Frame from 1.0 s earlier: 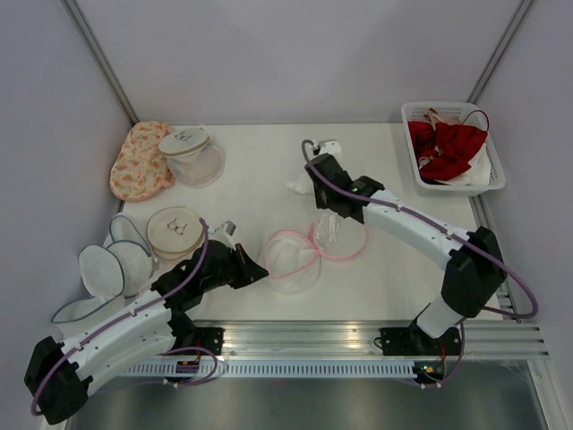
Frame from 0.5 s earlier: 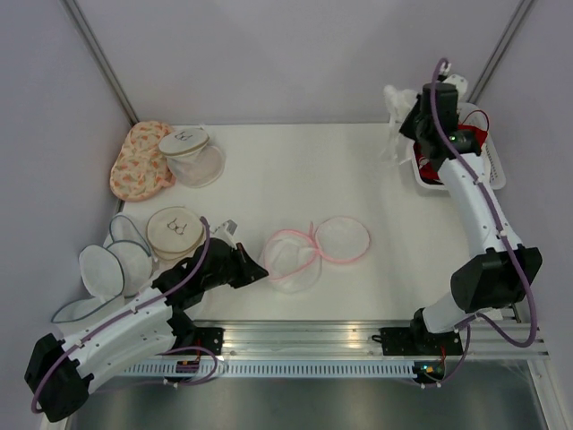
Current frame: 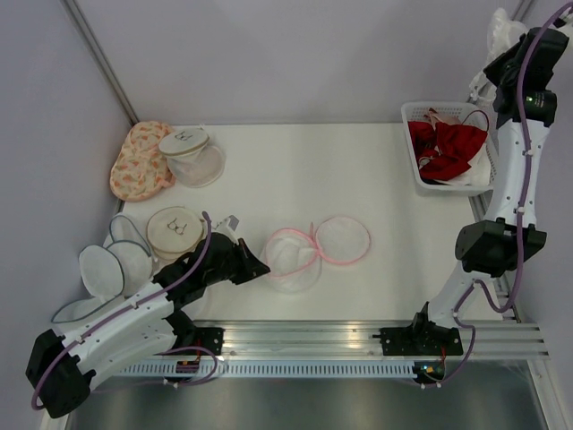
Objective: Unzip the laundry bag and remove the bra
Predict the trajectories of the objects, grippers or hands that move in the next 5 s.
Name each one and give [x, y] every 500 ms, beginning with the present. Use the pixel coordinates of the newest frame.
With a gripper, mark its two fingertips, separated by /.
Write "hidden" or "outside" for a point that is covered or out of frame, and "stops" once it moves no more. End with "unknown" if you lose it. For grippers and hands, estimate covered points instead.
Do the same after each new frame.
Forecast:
white bra: [498, 50] [457, 119] [449, 127] hidden [445, 139] stops
pink-trimmed mesh laundry bag: [312, 254] [312, 254] [312, 254] [312, 254] [312, 254] [314, 251] [319, 244] [311, 245] [299, 250] [292, 259] [291, 264]
robot's left gripper: [268, 269]/[268, 269] [268, 270]/[268, 270] [269, 268]/[269, 268] [268, 267]/[268, 267] [267, 267]/[267, 267] [267, 266]/[267, 266] [267, 267]/[267, 267] [253, 259]/[275, 250] [231, 263]/[252, 251] [224, 267]/[246, 253] [259, 270]/[279, 259]
robot's right gripper: [498, 63]/[498, 63] [452, 149]/[452, 149] [446, 153]/[458, 165] [414, 124]/[441, 138] [379, 225]/[401, 235] [357, 250]/[372, 261] [362, 244]/[362, 244] [368, 201]/[368, 201] [315, 238]/[315, 238] [286, 285]/[301, 259] [306, 249]/[338, 231]

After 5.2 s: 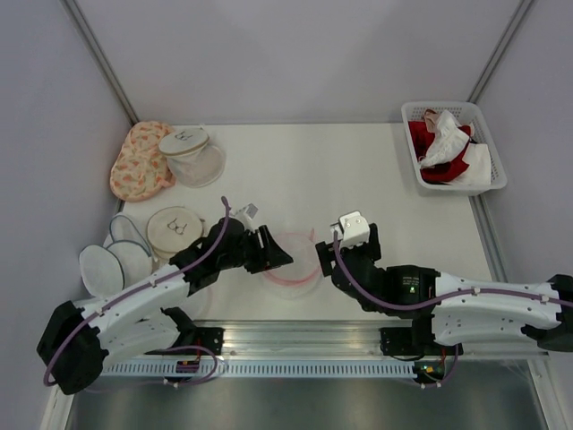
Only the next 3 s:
pink-trimmed mesh laundry bag: [291, 264] [288, 266] [263, 262] [212, 254] [179, 256] [183, 255] [187, 255]
beige round laundry bag: [176, 234] [176, 234] [174, 233] [164, 228] [149, 218] stops
grey-trimmed white mesh bag: [117, 262] [117, 262] [116, 261] [112, 259] [107, 257] stops
robot's left gripper: [280, 263]/[292, 259] [318, 266]/[318, 266] [288, 264]/[288, 264] [234, 249]/[234, 249] [184, 252]/[184, 252] [201, 237]/[216, 218] [247, 220]/[263, 221]
robot's right gripper: [323, 245]/[354, 234] [358, 242]/[374, 240] [357, 242]/[382, 240] [359, 240]/[386, 237] [368, 238]/[395, 236] [357, 239]/[393, 236] [354, 238]/[387, 235]

